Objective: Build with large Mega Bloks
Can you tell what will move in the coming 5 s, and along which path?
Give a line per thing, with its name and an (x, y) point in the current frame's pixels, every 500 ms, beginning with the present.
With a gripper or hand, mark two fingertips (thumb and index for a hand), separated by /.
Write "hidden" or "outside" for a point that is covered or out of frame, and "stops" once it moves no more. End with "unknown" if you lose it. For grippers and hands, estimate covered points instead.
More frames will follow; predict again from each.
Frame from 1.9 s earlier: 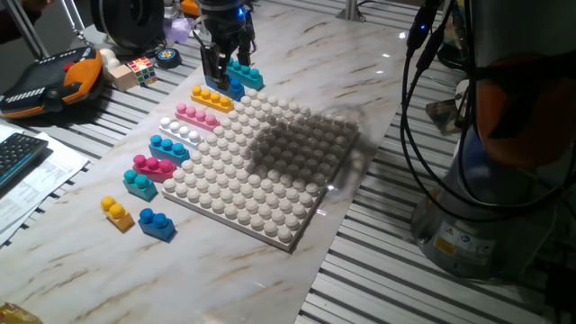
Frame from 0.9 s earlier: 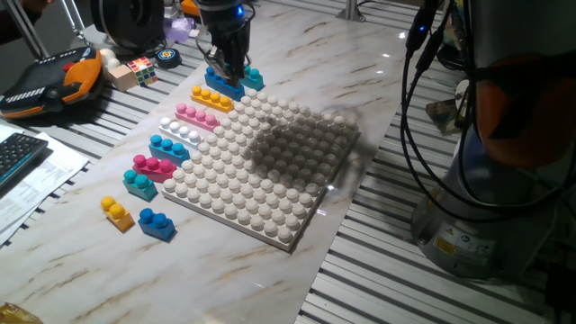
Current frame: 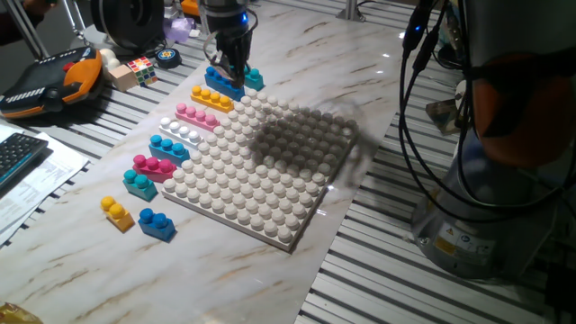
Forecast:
hand on the right: (47, 7)/(54, 2) (51, 15)/(61, 9) (51, 16)/(62, 10) (52, 13)/(63, 6) (56, 9)/(66, 3) (57, 9)/(66, 3) (50, 7)/(58, 2) (44, 6)/(51, 1) outside outside outside
gripper: (237, 85)/(237, 85) (239, 96)/(239, 96) (235, 107)/(235, 106) (236, 102)/(236, 102) (243, 90)/(243, 90) (243, 90)/(243, 89) (243, 89)/(244, 89) (244, 89)/(244, 89) (245, 81)/(245, 80) (248, 77)/(248, 77) (254, 71)/(254, 71)

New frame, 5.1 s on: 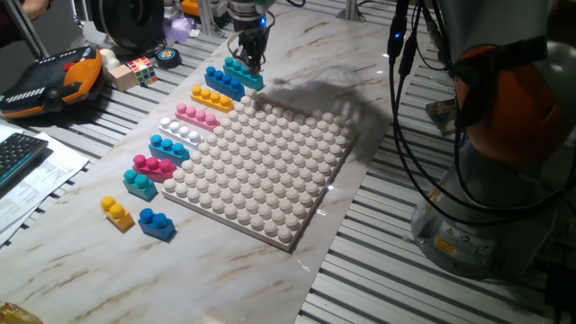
gripper: (255, 71)/(255, 71) (256, 73)/(256, 73) (255, 72)/(256, 72) (254, 66)/(254, 66) (254, 64)/(255, 63) (247, 65)/(255, 57) (245, 68)/(254, 59) (244, 71)/(253, 62) (243, 72)/(252, 64) (243, 74)/(251, 66) (245, 74)/(250, 69)

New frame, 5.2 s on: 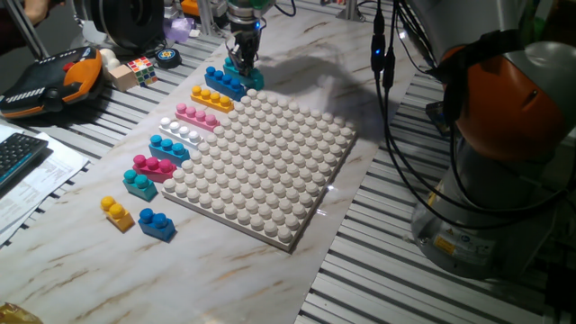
teal four-stud block: (243, 74) (243, 68) (245, 63) (248, 71) (250, 78) (251, 80) (251, 83) (253, 86) (257, 91) (257, 93) (258, 96)
hand on the left: outside outside outside outside (12, 20)/(9, 13) (16, 23)/(13, 16) (20, 26)/(18, 18) (21, 27)/(19, 19) stops
hand on the right: outside outside outside outside outside outside (40, 7)/(49, 2) (43, 9)/(51, 4) (46, 13)/(56, 8) stops
gripper: (246, 74)/(250, 69) (245, 69)/(249, 64) (246, 62)/(251, 56) (249, 66)/(254, 60) (251, 78)/(256, 71) (252, 82)/(257, 75) (252, 82)/(257, 75) (256, 83)/(260, 76) (260, 90)/(265, 83) (261, 93)/(266, 87) (261, 95)/(265, 89)

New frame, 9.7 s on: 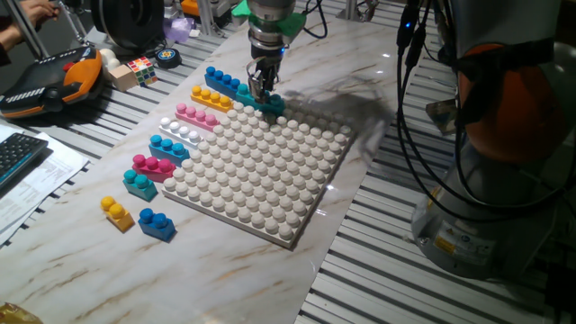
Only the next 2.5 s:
hand on the left: (23, 34)/(23, 26) outside outside outside outside (0, 151)/(6, 149)
gripper: (261, 100)/(270, 90) (257, 88)/(266, 78) (255, 75)/(255, 75) (255, 65)/(255, 64) stops

